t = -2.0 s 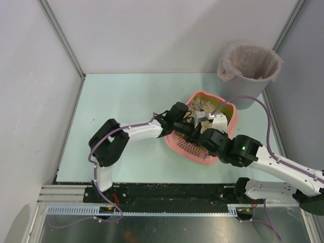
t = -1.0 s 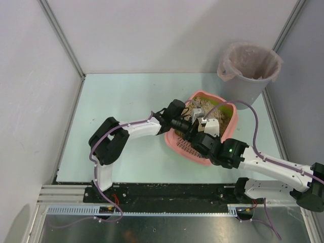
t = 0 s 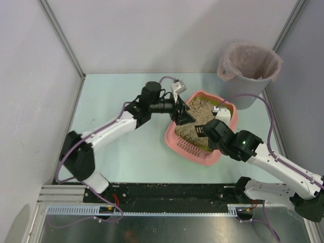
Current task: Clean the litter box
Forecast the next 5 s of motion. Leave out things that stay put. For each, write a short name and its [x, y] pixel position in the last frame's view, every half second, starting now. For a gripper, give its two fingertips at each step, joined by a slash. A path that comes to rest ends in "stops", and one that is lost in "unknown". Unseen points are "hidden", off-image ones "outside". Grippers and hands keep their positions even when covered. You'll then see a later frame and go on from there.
black slotted litter scoop: [202, 131] [196, 133] [193, 135] [189, 136] [191, 133] [195, 131] [200, 129] [207, 129] [210, 129] [208, 129] [206, 129]
robot's left gripper: [190, 109]/[195, 119] [169, 118]/[178, 126] [172, 128]/[176, 131] [172, 128]/[175, 130] [172, 128]/[175, 130] [171, 127]/[178, 134] [169, 114]/[178, 122] [160, 105]/[171, 114] stops
robot's right gripper: [210, 140]/[214, 139] [205, 137]/[208, 136] [202, 135]/[205, 134] [198, 139]/[201, 137] [198, 144]/[201, 143] [201, 143]/[204, 143] [202, 145]/[205, 145] [206, 148]/[210, 148] [210, 149]/[214, 149] [208, 148]/[212, 148] [206, 148]/[210, 147]

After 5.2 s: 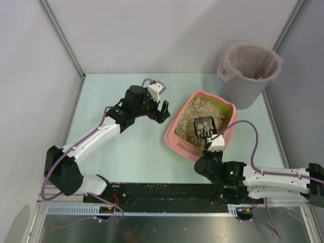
black slotted litter scoop: [206, 129] [204, 128] [207, 123] [214, 109] [229, 85] [244, 62] [249, 54] [247, 61] [247, 60] [248, 55] [249, 51]
robot's right gripper: [206, 148]/[210, 147] [205, 147]/[208, 146] [210, 142]/[214, 141] [217, 127]/[221, 127] [229, 102]/[233, 102] [250, 76]/[255, 76] [257, 67]/[261, 66] [256, 74]/[259, 72] [260, 68]/[263, 65] [259, 63]/[261, 60] [257, 66]/[258, 63]

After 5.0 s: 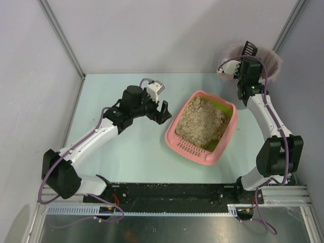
black slotted litter scoop: [249, 51] [247, 56] [253, 50] [264, 50] [257, 55] [233, 66] [206, 101] [197, 122] [195, 129] [193, 136] [191, 137]
robot's left gripper: [159, 106]/[171, 115] [159, 106]/[171, 115] [160, 106]/[171, 115] [160, 106]/[171, 115] [160, 106]/[171, 115] [162, 108]/[173, 117] [164, 111]/[174, 118] [165, 111]/[175, 119] [167, 114]/[176, 121] [171, 121]/[177, 126] [173, 126]/[177, 128]
robot's right gripper: [257, 66]/[258, 63] [256, 69]/[257, 66] [260, 64]/[261, 61] [275, 70]/[279, 67] [262, 79]/[266, 77] [239, 86]/[243, 85] [213, 119]/[217, 118] [206, 135]/[210, 134] [207, 141]/[210, 139] [203, 141]/[207, 140] [201, 140]/[204, 139]

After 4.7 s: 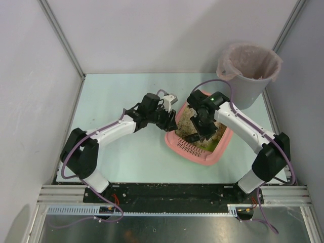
black slotted litter scoop: [192, 138] [189, 136] [185, 134] [184, 133] [186, 131] [187, 130] [190, 128] [195, 126] [200, 125] [202, 127] [202, 128]
robot's left gripper: [172, 124]/[178, 128] [174, 125]/[177, 128] [174, 125]/[177, 128] [174, 126]/[177, 128] [173, 125]/[179, 129] [171, 119]/[180, 127] [167, 113]/[178, 121] [159, 106]/[172, 115] [152, 100]/[166, 109] stops
robot's right gripper: [202, 141]/[205, 140] [199, 140]/[202, 139] [198, 145]/[201, 144] [197, 144]/[200, 143] [196, 143]/[200, 142] [196, 142]/[200, 141] [198, 141]/[201, 141] [201, 137]/[205, 137] [204, 143]/[207, 142] [204, 146]/[207, 145] [205, 147]/[208, 147]

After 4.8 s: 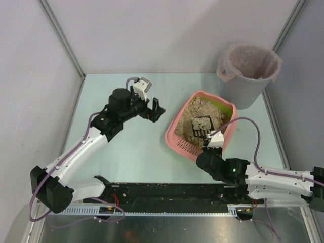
robot's right gripper: [205, 147]/[208, 147] [204, 147]/[208, 146] [203, 146]/[206, 145] [203, 147]/[206, 146] [205, 148]/[208, 147] [205, 146]/[208, 146] [204, 147]/[208, 146] [204, 145]/[207, 145] [205, 145]/[208, 144] [209, 141]/[213, 141] [207, 139]/[210, 139]

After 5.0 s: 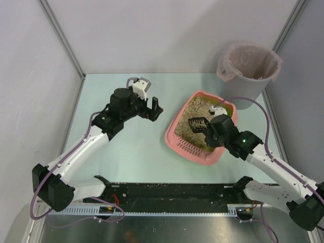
black slotted litter scoop: [199, 125] [203, 121] [215, 102] [225, 89] [236, 71] [247, 60] [245, 58] [251, 55] [249, 56] [248, 54] [250, 52]
robot's right gripper: [207, 139]/[210, 139] [211, 135]/[215, 135] [223, 121]/[227, 120] [234, 106]/[238, 105] [239, 87]/[243, 87] [251, 75]/[256, 75] [250, 72]/[254, 72] [252, 67]/[255, 68] [250, 68]/[251, 70] [250, 66]/[250, 69] [252, 64]/[252, 67]

